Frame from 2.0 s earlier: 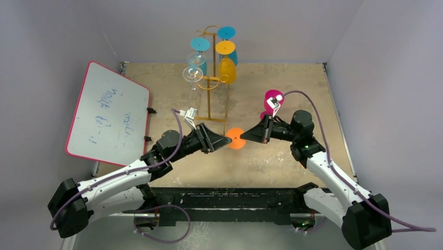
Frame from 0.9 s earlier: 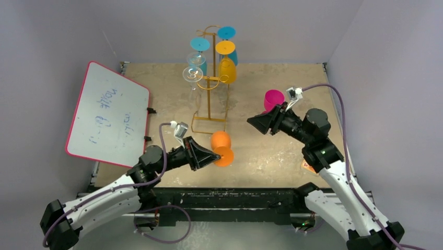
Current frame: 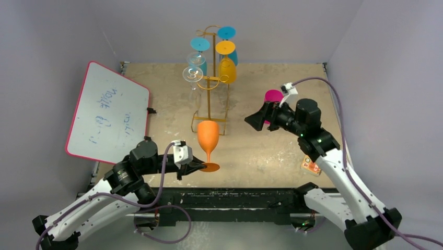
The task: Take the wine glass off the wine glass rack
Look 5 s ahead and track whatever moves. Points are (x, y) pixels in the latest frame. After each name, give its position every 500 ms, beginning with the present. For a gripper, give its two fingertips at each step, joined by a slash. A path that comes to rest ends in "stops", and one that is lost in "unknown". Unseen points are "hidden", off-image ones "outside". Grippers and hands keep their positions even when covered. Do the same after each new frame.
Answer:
orange wine glass: (208, 142) (223, 148) (224, 144) (224, 144) (225, 145) (227, 143) (232, 139) (236, 133) (244, 123) (251, 113) (255, 114)
robot's left gripper: (207, 165)/(207, 166) (215, 171)/(215, 172) (214, 167)/(214, 168) (210, 167)/(210, 168) (209, 168)/(208, 169) (208, 166)/(207, 172) (208, 161)/(204, 182) (184, 134)/(197, 151) (155, 130)/(176, 130) (144, 131)/(166, 127) (140, 132)/(161, 127)
robot's right gripper: (246, 118)/(260, 116) (231, 128)/(233, 123) (228, 134)/(228, 130) (229, 134)/(227, 133) (228, 134)/(228, 134) (229, 137)/(229, 137) (227, 136)/(227, 136) (243, 128)/(243, 128) (262, 127)/(262, 127) (252, 103)/(252, 103) (246, 100)/(246, 100)

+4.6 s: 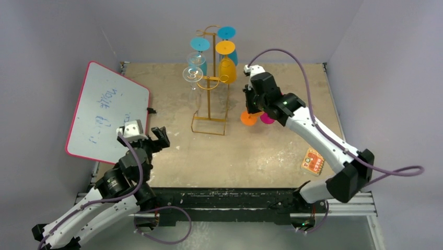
orange wine glass: (253, 110) (256, 116) (273, 116) (294, 114) (292, 111) stops
robot's right gripper: (248, 104)/(248, 104) (246, 102)/(246, 102) (282, 120)/(282, 120) (290, 106)/(290, 106) (284, 104)/(287, 104) (285, 91)/(294, 92) (267, 81)/(276, 82) (252, 66)/(258, 71) (236, 43)/(242, 50) (231, 39)/(238, 47) (232, 45)/(236, 49)

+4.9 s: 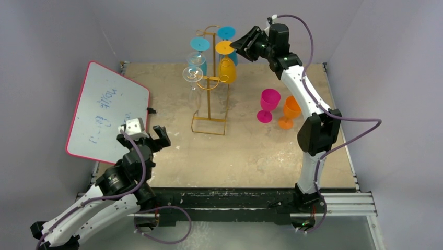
yellow wine glass: (226, 63) (226, 63) (226, 63) (226, 63) (228, 62) (229, 63) (227, 61) (230, 57) (236, 53) (245, 58) (251, 78)
robot's left gripper: (140, 132)/(164, 126) (140, 132)/(164, 127) (141, 132)/(164, 127) (141, 132)/(164, 127) (141, 132)/(164, 127) (141, 132)/(164, 127) (141, 132)/(164, 127) (140, 132)/(163, 126) (140, 132)/(163, 126) (142, 133)/(166, 127) (153, 130)/(174, 124)
robot's right gripper: (231, 45)/(237, 50) (232, 45)/(235, 47) (232, 44)/(235, 46) (229, 47)/(231, 48) (231, 46)/(233, 48) (233, 44)/(235, 45) (232, 47)/(233, 48) (234, 47)/(234, 47) (241, 41)/(241, 41) (248, 49)/(248, 49) (266, 73)/(266, 73)

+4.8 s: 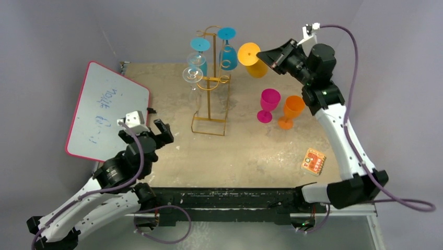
yellow wine glass: (253, 60) (248, 98) (243, 132) (238, 149) (236, 151) (235, 151) (230, 152) (225, 151) (222, 149) stops
robot's left gripper: (145, 130)/(168, 124) (160, 133)/(179, 126) (181, 147)/(195, 142) (214, 147)/(221, 146) (230, 159)/(236, 159) (233, 153)/(236, 153) (230, 153)/(230, 153) (229, 162)/(230, 162) (223, 171)/(223, 171) (214, 170)/(214, 171) (211, 171)/(211, 172)
robot's right gripper: (259, 54)/(259, 54) (263, 90)/(263, 90) (252, 133)/(252, 133) (245, 144)/(245, 144) (244, 147)/(244, 147) (242, 147)/(242, 147) (242, 146)/(243, 146) (245, 144)/(248, 144) (246, 135)/(254, 135) (243, 122)/(254, 117) (234, 123)/(240, 116)

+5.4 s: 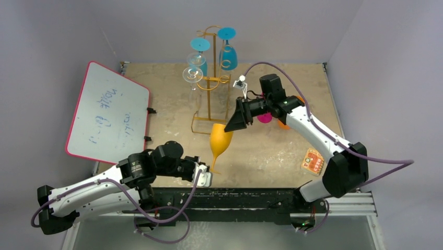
yellow wine glass: (219, 145) (222, 148) (225, 150) (229, 147) (239, 138) (265, 137) (297, 135) (296, 139) (315, 132) (314, 128) (311, 125)
robot's left gripper: (210, 169)/(210, 170) (211, 171)/(211, 172) (210, 163)/(208, 178) (208, 154)/(210, 176) (199, 147)/(207, 168) (169, 134)/(189, 139) (149, 133)/(170, 130) (145, 135)/(165, 131) (147, 135)/(168, 132) stops
robot's right gripper: (225, 130)/(226, 127) (225, 138)/(225, 137) (225, 142)/(225, 142) (229, 139)/(229, 139) (242, 130)/(242, 130) (270, 128)/(270, 128) (303, 127)/(303, 127) (298, 130)/(298, 130) (318, 121)/(318, 121) (312, 111)/(312, 111) (305, 110)/(314, 113)

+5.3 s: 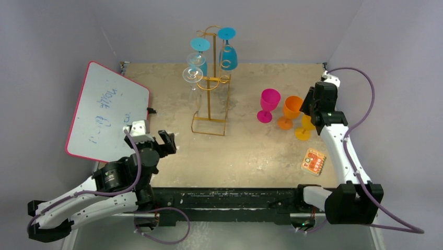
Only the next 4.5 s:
robot's right gripper: (306, 105)/(314, 108) (280, 89)/(292, 90) (253, 77)/(262, 80) (242, 49)/(249, 58) (238, 29)/(243, 41) (234, 33)/(237, 39) (233, 34)/(236, 38) stops

